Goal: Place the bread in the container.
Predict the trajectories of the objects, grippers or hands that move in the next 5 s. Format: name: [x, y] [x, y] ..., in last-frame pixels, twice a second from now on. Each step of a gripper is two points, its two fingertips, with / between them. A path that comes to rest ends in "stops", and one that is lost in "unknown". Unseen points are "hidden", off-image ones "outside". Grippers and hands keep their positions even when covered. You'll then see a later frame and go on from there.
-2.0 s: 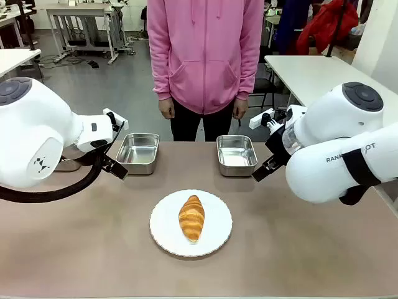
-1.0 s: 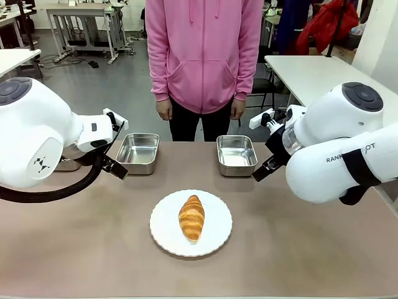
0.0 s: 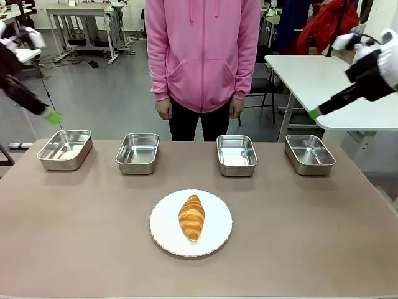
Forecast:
robot's left gripper: [63, 126]/[53, 114] [32, 127]/[28, 113] [27, 122]/[22, 108] outside outside outside stops
robot's right gripper: [330, 105]/[311, 114] [344, 107]/[327, 118] [348, 106]/[331, 117] [381, 85]/[365, 93] [397, 77]/[383, 85] [396, 79]/[381, 86] stops

